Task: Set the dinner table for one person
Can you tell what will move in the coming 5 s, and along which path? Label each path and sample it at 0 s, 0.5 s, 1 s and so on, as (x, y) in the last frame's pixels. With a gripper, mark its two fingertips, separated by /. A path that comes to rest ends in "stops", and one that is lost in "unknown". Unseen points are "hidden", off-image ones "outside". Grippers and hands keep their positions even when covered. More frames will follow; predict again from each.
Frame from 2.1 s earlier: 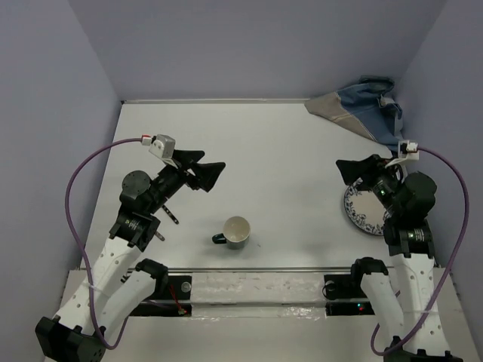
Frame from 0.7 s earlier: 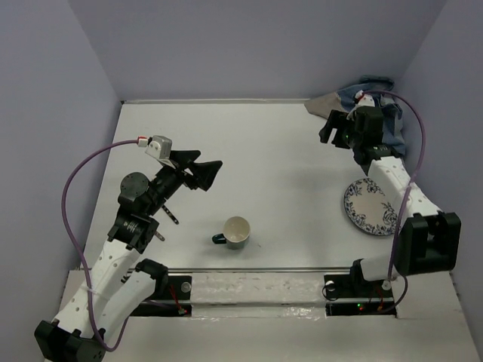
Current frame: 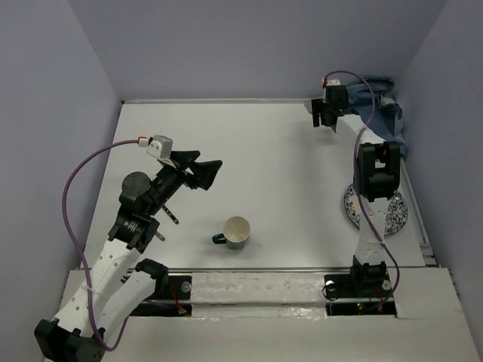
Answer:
blue and beige striped placemat: (362, 113) (355, 116) (334, 123) (264, 149) (264, 149) (264, 149) (264, 149) (264, 149) (263, 148) (254, 146) (242, 149)
robot's left gripper: (200, 151)/(220, 160) (200, 151)/(221, 159) (192, 149)/(213, 153) (182, 152)/(205, 150) (200, 148)/(216, 143) (237, 153)/(253, 149) (237, 152)/(251, 151) (241, 153)/(247, 152) (230, 139)/(230, 139) (205, 126)/(205, 126) (158, 126)/(158, 126)
robot's right gripper: (322, 121)/(341, 118) (334, 113)/(335, 113) (306, 90)/(306, 90) (261, 156)/(275, 146) (279, 151)/(285, 149) (289, 167)/(306, 168) (295, 171)/(309, 172) (277, 171)/(289, 169) (282, 173)/(287, 173) (288, 161)/(288, 161) (340, 129)/(340, 129)

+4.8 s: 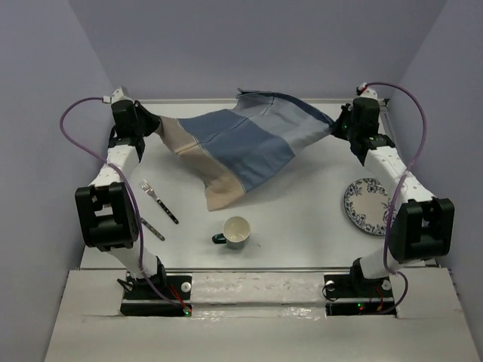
blue and beige striped placemat: (240, 144) (244, 158) (248, 158) (250, 156) (253, 149) (254, 148) (254, 148) (254, 148) (254, 148) (254, 148) (252, 144)
robot's left gripper: (160, 118)/(160, 118) (161, 129)/(176, 118) (180, 150)/(194, 145) (187, 153)/(197, 149) (202, 111)/(211, 107) (199, 72)/(224, 66) (184, 179)/(203, 171) (188, 192)/(204, 182) (187, 191)/(199, 184) (194, 183)/(195, 182) (196, 161)/(196, 161)
robot's right gripper: (333, 125)/(333, 125) (333, 144)/(333, 144) (334, 148)/(334, 148) (331, 148)/(331, 148) (326, 163)/(326, 163) (317, 164)/(317, 164) (325, 166)/(325, 166) (325, 165)/(325, 165) (324, 165)/(324, 165) (323, 166)/(323, 166) (326, 163)/(326, 163)

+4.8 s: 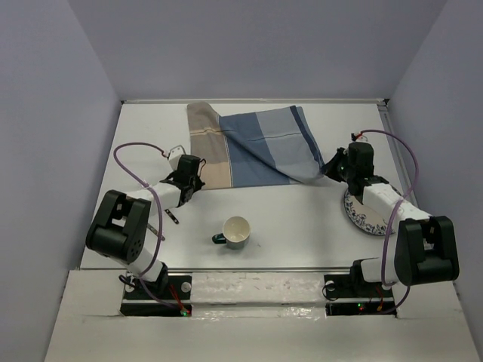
blue and beige striped placemat: (254, 148) (250, 139) (249, 126) (259, 87) (257, 120) (253, 152) (253, 163) (254, 168) stops
robot's left gripper: (195, 182)/(195, 182) (184, 115)/(184, 115) (170, 57)/(170, 57) (176, 49)/(176, 49) (183, 158)/(183, 158) (178, 183)/(178, 183) (175, 197)/(175, 197) (168, 205)/(181, 192) (157, 155)/(175, 146) (162, 160)/(188, 159) (158, 157)/(184, 157)
robot's right gripper: (323, 167)/(323, 167) (343, 139)/(343, 139) (353, 89)/(353, 89) (358, 60)/(358, 60) (324, 174)/(324, 174) (322, 188)/(322, 188) (328, 194)/(328, 194) (327, 196)/(336, 204) (328, 184)/(328, 184) (256, 211)/(272, 203) (242, 221)/(255, 213)

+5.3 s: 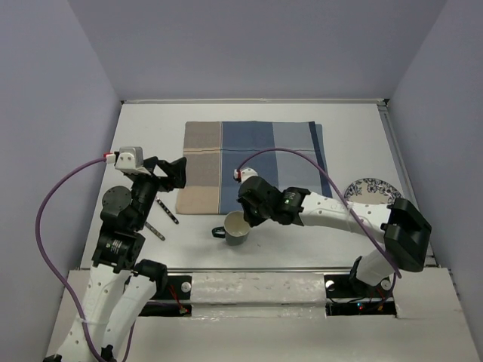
dark green mug: (235, 228) (280, 157) (307, 123) (306, 128) stops
robot's left gripper: (158, 156)/(185, 157) (164, 158)/(191, 161) (170, 163)/(197, 167) (170, 164)/(197, 168) (169, 164)/(196, 168) (172, 164)/(199, 167) (210, 168)/(233, 172) (300, 178)/(320, 188) (339, 183)/(358, 192) (343, 188)/(356, 194) (353, 196)/(354, 197)
robot's right gripper: (246, 217)/(246, 217) (297, 132)/(297, 132) (320, 120)/(320, 120) (318, 120)/(318, 120) (318, 124)/(318, 124) (315, 117)/(324, 120) (328, 127)/(338, 129) (353, 148)/(363, 148) (366, 158)/(375, 158) (364, 164)/(373, 163) (363, 165)/(372, 165)

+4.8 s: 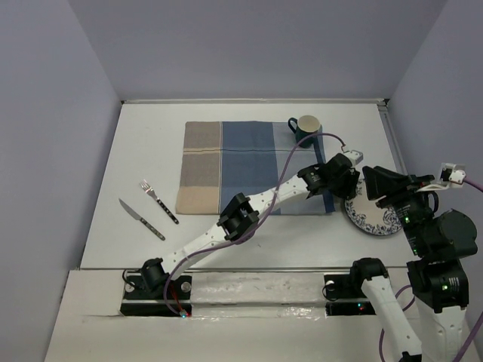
blue floral plate: (376, 207) (381, 214) (380, 212) (337, 134) (293, 109) (255, 159) (238, 158) (240, 161) (240, 167) stops
robot's left gripper: (347, 193)/(355, 196) (360, 194)/(360, 194) (361, 185)/(361, 185) (335, 112)/(335, 112) (251, 93)/(251, 93) (219, 166)/(219, 166) (212, 159)/(212, 159) (215, 159)/(215, 159) (214, 168)/(216, 166) (205, 166)/(217, 155) (152, 134)/(173, 124)
robot's right gripper: (364, 164)/(373, 164) (363, 164)/(372, 164) (372, 162)/(383, 162) (382, 161)/(396, 162) (351, 160)/(365, 161) (325, 169)/(337, 169) (318, 169)/(329, 169) (306, 173)/(316, 173) (300, 176)/(310, 175) (291, 179)/(301, 178) (222, 200)/(231, 195)

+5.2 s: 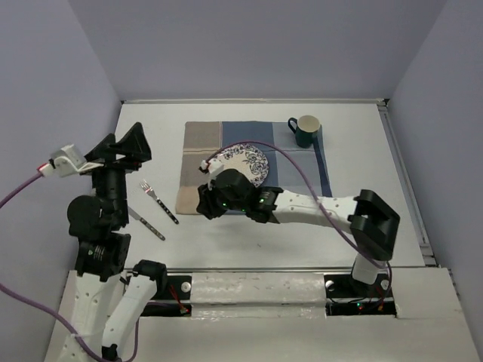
dark-handled fork: (159, 201) (159, 201) (160, 201) (161, 196) (179, 165) (198, 166) (200, 170) stops
robot's left gripper: (115, 132)/(141, 121) (124, 150)/(151, 141) (131, 153)/(157, 146) (130, 153)/(156, 146) (130, 153)/(156, 146) (131, 153)/(157, 146) (131, 153)/(157, 146) (127, 154)/(153, 146) (115, 156)/(142, 145) stops
robot's right gripper: (197, 207)/(202, 203) (159, 204)/(166, 198) (163, 207)/(164, 206) (163, 198)/(163, 198) (196, 159)/(196, 159) (200, 170)/(200, 170) (195, 175)/(204, 175) (169, 184)/(181, 179) (148, 240)/(158, 223) (155, 239)/(160, 229) (164, 234)/(165, 233)

